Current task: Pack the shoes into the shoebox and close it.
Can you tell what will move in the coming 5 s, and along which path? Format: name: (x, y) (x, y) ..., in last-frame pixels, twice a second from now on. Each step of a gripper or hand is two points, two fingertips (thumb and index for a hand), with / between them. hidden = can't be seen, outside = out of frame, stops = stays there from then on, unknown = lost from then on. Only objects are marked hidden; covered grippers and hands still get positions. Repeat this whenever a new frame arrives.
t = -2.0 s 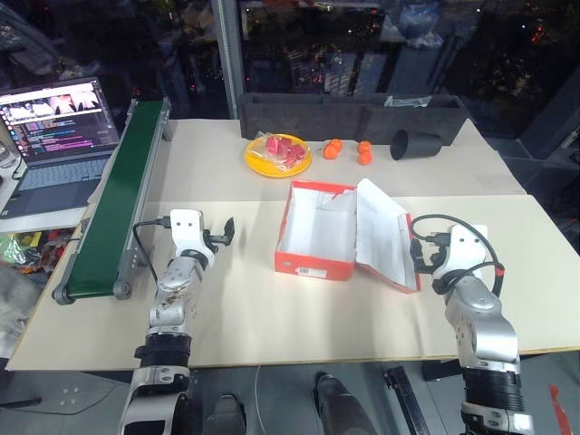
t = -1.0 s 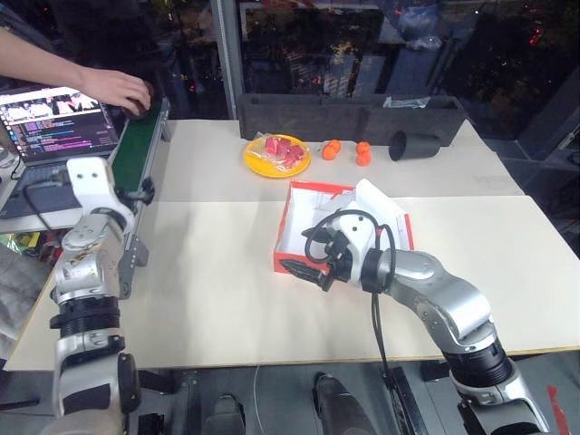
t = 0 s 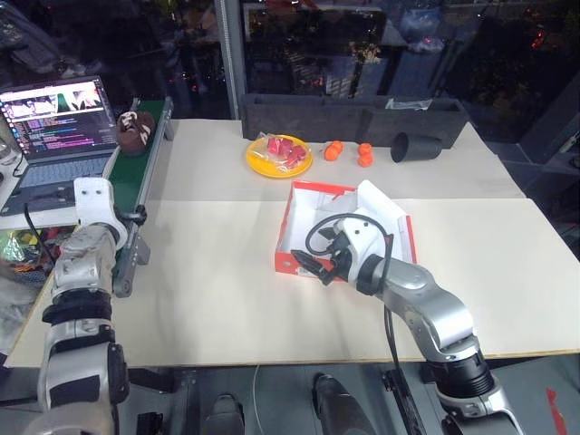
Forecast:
brown shoe with pink stripes: (135, 132) (126, 158) (117, 183) (111, 203) (104, 205) (104, 205) (188, 171) (271, 138) (297, 142) stops
left gripper: (96, 205)/(142, 207) (64, 174)/(118, 179) (64, 175)/(115, 178) (83, 205)/(123, 208) (92, 208)/(118, 214) (92, 208)/(118, 214) (177, 181)/(199, 187) (263, 154)/(280, 160) (289, 160)/(309, 167) stops
right gripper: (291, 251)/(317, 230) (291, 252)/(317, 231) (285, 265)/(307, 236) (282, 266)/(304, 237) (287, 256)/(312, 227) (289, 251)/(315, 223) (298, 195)/(317, 179) (307, 140)/(319, 135) (304, 135)/(314, 126) (308, 137)/(316, 128) (314, 143)/(322, 137)

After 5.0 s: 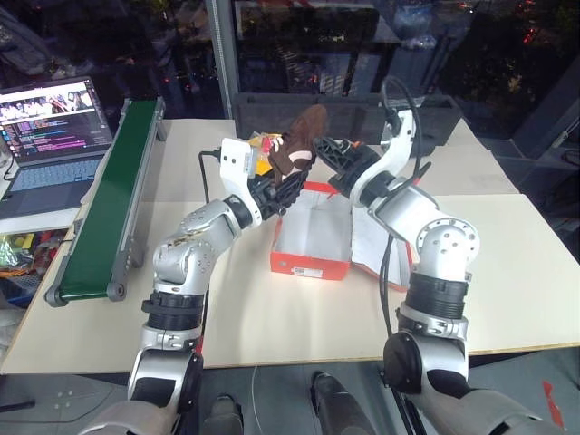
brown shoe with pink stripes: (296, 146) (297, 154) (322, 203) (331, 227) (328, 229) stops
brown shoe with pink stripes: hidden hidden hidden hidden hidden hidden (54, 96) (95, 114) (126, 133) (117, 156) (110, 179)
left gripper: (288, 164)/(307, 170) (284, 174)/(314, 189) (265, 208)/(289, 231) (261, 219)/(284, 245) (260, 213)/(285, 239) (254, 204)/(280, 228) (201, 199)/(235, 213) (152, 209)/(192, 217) (110, 214)/(156, 217) (82, 188)/(132, 194) (58, 166)/(109, 175)
right gripper: (314, 143)/(322, 137) (316, 142)/(324, 137) (335, 188)/(340, 180) (336, 216)/(341, 208) (323, 205)/(330, 197) (305, 178)/(316, 172) (289, 190)/(304, 178) (276, 223)/(297, 201) (269, 256)/(294, 227) (272, 258)/(296, 230) (274, 259)/(299, 231)

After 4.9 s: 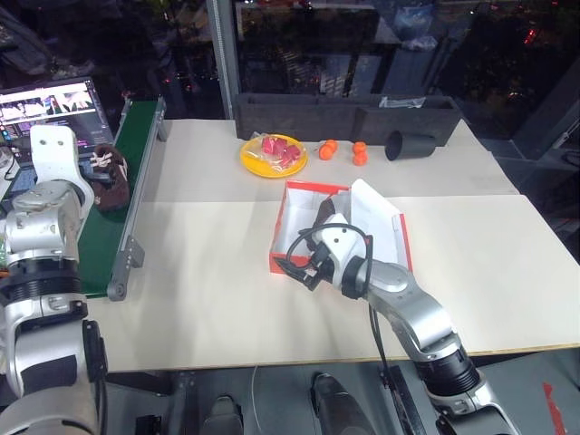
brown shoe with pink stripes: (110, 178) (110, 182) (110, 187) (124, 170) (194, 165) (264, 161) (292, 164) (293, 169) (295, 172) stops
left gripper: (54, 164)/(108, 173) (71, 176)/(115, 184) (88, 187)/(123, 195) (112, 179)/(141, 185) (185, 174)/(209, 180) (257, 169)/(277, 175) (287, 172)/(305, 178) (288, 177)/(306, 182) (290, 181)/(307, 186) (290, 182)/(308, 188) (288, 184)/(311, 194)
right gripper: (274, 259)/(298, 231) (275, 256)/(301, 229) (277, 254)/(304, 228) (280, 243)/(306, 220) (289, 204)/(308, 187) (298, 164)/(310, 154) (305, 151)/(313, 143) (307, 156)/(315, 149) (308, 160)/(318, 154) (310, 162)/(319, 156) (312, 164)/(321, 159)

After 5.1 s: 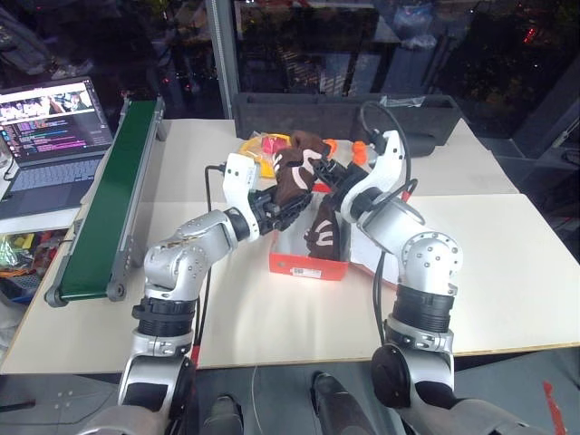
brown shoe with pink stripes: (324, 233) (324, 233) (322, 234) (321, 245) (320, 256) (319, 266) (327, 261) (335, 255) (342, 251) stops
brown shoe with pink stripes: (298, 174) (318, 196) (296, 220) (293, 235) (290, 250) (286, 264) (295, 258) (304, 251) (311, 247) stops
red shoebox with hinged lid: (335, 233) (335, 233) (332, 234) (330, 244) (328, 253) (326, 263) (336, 257) (346, 251) (353, 247) stops
left gripper: (288, 184)/(312, 195) (253, 209)/(274, 215) (256, 215)/(276, 223) (257, 216)/(278, 225) (259, 218)/(280, 226) (260, 220)/(280, 229) (258, 222)/(278, 232) (257, 223)/(276, 234) (257, 226)/(276, 237) (259, 229)/(278, 241) (261, 232)/(280, 244)
right gripper: (313, 165)/(322, 160) (334, 186)/(343, 179) (311, 211)/(318, 203) (304, 223)/(311, 215) (297, 235)/(304, 227) (291, 246)/(298, 237) (328, 246)/(337, 239) (365, 246)/(375, 241) (403, 244)/(414, 241) (399, 271)/(409, 263) (395, 299)/(403, 285)

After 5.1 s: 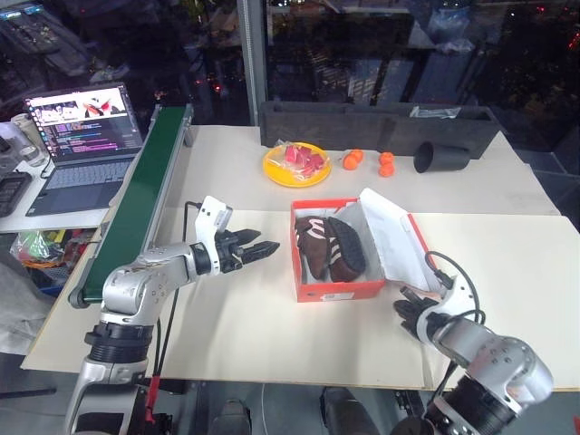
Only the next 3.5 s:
brown shoe with pink stripes: (344, 250) (341, 247) (336, 242) (333, 240) hidden hidden hidden hidden
red shoebox with hinged lid: (356, 246) (353, 242) (348, 237) (340, 236) (328, 240) (330, 241) (337, 241) (343, 241)
left gripper: (261, 233)/(280, 245) (262, 229)/(280, 241) (262, 226)/(281, 238) (264, 225)/(282, 237) (264, 225)/(284, 237) (264, 225)/(284, 237) (229, 223)/(253, 229) (188, 224)/(217, 223)
right gripper: (394, 304)/(402, 289) (400, 278)/(418, 266) (410, 255)/(436, 244) (397, 226)/(422, 220) (352, 200)/(366, 202) (303, 233)/(314, 228) (374, 245)/(387, 234) (443, 256)/(459, 239)
human hand: outside outside (58, 312)/(11, 399) (36, 314)/(0, 399) outside outside outside outside

